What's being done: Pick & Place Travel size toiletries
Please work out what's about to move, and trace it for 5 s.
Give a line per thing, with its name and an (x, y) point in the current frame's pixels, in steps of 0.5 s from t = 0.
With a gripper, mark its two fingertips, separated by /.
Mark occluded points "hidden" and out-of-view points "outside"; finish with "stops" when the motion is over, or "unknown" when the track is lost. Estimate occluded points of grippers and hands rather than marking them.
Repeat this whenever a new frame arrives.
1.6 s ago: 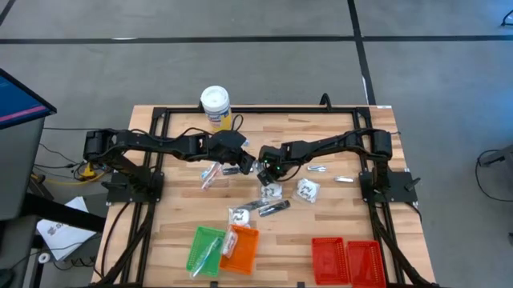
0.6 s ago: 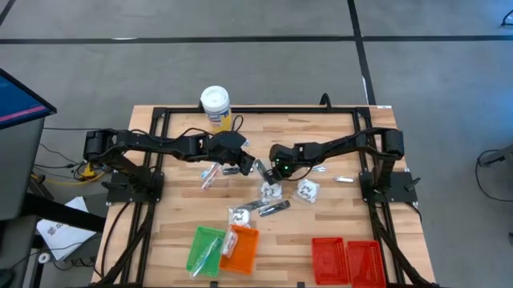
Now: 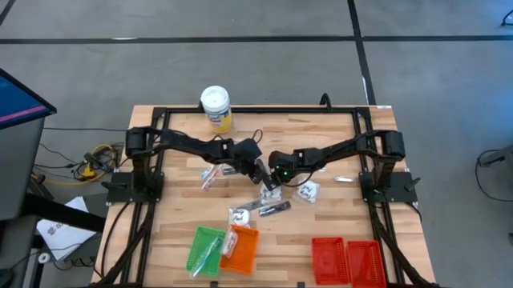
wrapped black comb: (264, 172) (264, 172) (264, 172) (264, 172) (264, 172) (263, 173) (262, 180) stops
wrapped round white soap: (271, 192) (271, 193) (271, 193) (271, 194) (271, 194) (271, 194) (271, 199) (271, 203) stops
robot's left gripper: (261, 174)/(261, 174) (258, 174)/(258, 174) (250, 172)/(250, 173) (253, 173)/(253, 173) (250, 168)/(250, 168) (251, 173)/(251, 173) (250, 176)/(250, 176) (250, 179)/(252, 182) (251, 180)/(254, 183) (252, 182)/(254, 185) (255, 188)/(258, 188)
robot's right gripper: (272, 182)/(272, 182) (274, 183)/(274, 183) (272, 177)/(272, 177) (270, 172)/(270, 172) (269, 175)/(269, 175) (271, 178)/(271, 178) (270, 187)/(270, 187) stops

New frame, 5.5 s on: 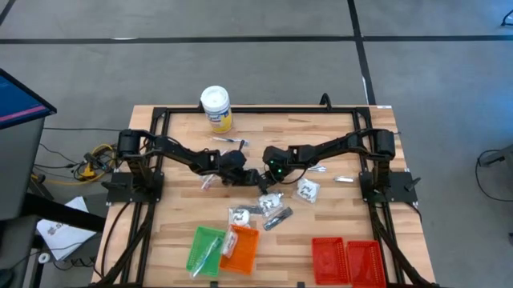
wrapped black comb: (261, 182) (261, 182) (260, 181) (257, 182) (255, 182) (253, 164) (251, 141) (252, 132) (252, 131) (252, 136) (252, 142)
robot's left gripper: (251, 185)/(257, 185) (252, 181)/(260, 181) (257, 182)/(263, 181) (259, 183)/(259, 183) (256, 182)/(256, 182) (251, 165)/(251, 165) (249, 141)/(249, 141) (250, 133)/(250, 133) (250, 130)/(250, 130) (251, 138)/(251, 138) (251, 141)/(251, 141)
robot's right gripper: (268, 184)/(268, 184) (268, 184)/(268, 184) (266, 185)/(266, 185) (265, 186)/(265, 186) (265, 186)/(265, 186) (262, 170)/(266, 167) (269, 126)/(271, 125) (274, 121)/(274, 120) (275, 122)/(274, 124) (265, 139)/(266, 139) (250, 146)/(250, 146)

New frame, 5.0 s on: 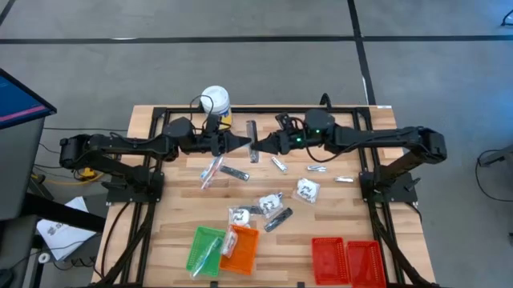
wrapped black comb: (252, 142) (254, 144) (255, 147) (280, 168) (318, 202) (334, 243) (333, 254) (330, 257) (327, 262) stops
robot's left gripper: (251, 141)/(251, 141) (251, 142)/(251, 142) (251, 142)/(251, 142) (241, 138)/(241, 140) (247, 152)/(248, 153) (253, 160)/(254, 162) (253, 160)/(253, 161) (252, 162)/(253, 164) (252, 163)/(253, 165) (240, 166)/(241, 166) (226, 161)/(227, 162)
robot's right gripper: (250, 146)/(250, 146) (251, 146)/(251, 146) (252, 148)/(252, 148) (273, 158)/(273, 158) (319, 204)/(319, 204) (336, 246)/(336, 246) (334, 261)/(335, 261) (332, 260)/(334, 259) (326, 253)/(330, 249) (308, 212)/(311, 207) (287, 170)/(291, 167)

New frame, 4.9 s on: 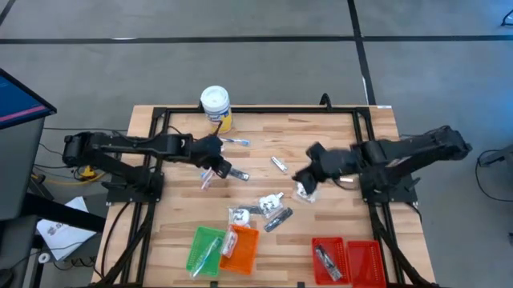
robot's left gripper: (225, 163)/(226, 163) (229, 158)/(230, 159) (233, 159)/(233, 160) (240, 167)/(241, 168) (243, 166)/(244, 167) (253, 159)/(254, 160) (253, 154)/(254, 155) (254, 151)/(254, 152) (254, 152)/(255, 152) (254, 153)/(255, 153) (255, 158)/(256, 159)
robot's right gripper: (293, 178)/(296, 174) (283, 169)/(286, 166) (304, 172)/(308, 168) (318, 166)/(319, 160) (318, 174)/(316, 163) (321, 177)/(319, 165) (320, 174)/(320, 162) (320, 173)/(320, 166) (318, 170)/(318, 168) (316, 168)/(316, 168) (319, 172)/(319, 172)

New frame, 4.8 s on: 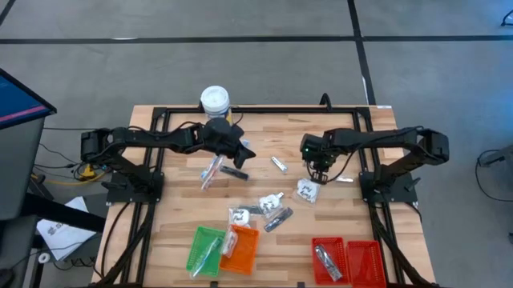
silver nail clipper: (314, 165) (333, 181) hidden hidden hidden hidden hidden hidden (355, 264) stops
robot's left gripper: (255, 155)/(255, 156) (256, 163)/(256, 164) (263, 169)/(263, 170) (264, 180)/(264, 180) (265, 179)/(265, 179) (266, 178)/(266, 178) (267, 178)/(267, 179) (267, 178)/(267, 178) (267, 179)/(267, 179) (268, 173)/(268, 173) (265, 170)/(265, 170)
robot's right gripper: (317, 168)/(317, 168) (332, 181)/(332, 181) (366, 222)/(366, 222) (369, 259)/(369, 259) (373, 257)/(373, 257) (366, 258)/(367, 257) (359, 263)/(362, 260) (358, 259)/(362, 255) (342, 231)/(345, 226) (329, 197)/(331, 194) (336, 184)/(338, 181)

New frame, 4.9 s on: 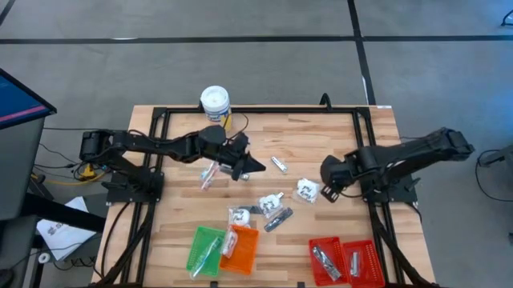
wrapped round white soap: (307, 190) (307, 190) (307, 190) (307, 190) (307, 190) (306, 191) (304, 192) (304, 192) (303, 192) (302, 195) (301, 198)
robot's right gripper: (330, 185)/(333, 182) (342, 181)/(345, 175) (337, 181)/(344, 173) (339, 180)/(349, 176) (328, 185)/(338, 181) (311, 176)/(320, 173) (316, 188)/(323, 182) (317, 188)/(323, 183) (318, 187)/(321, 185) (317, 187)/(319, 186) (332, 203)/(333, 202)

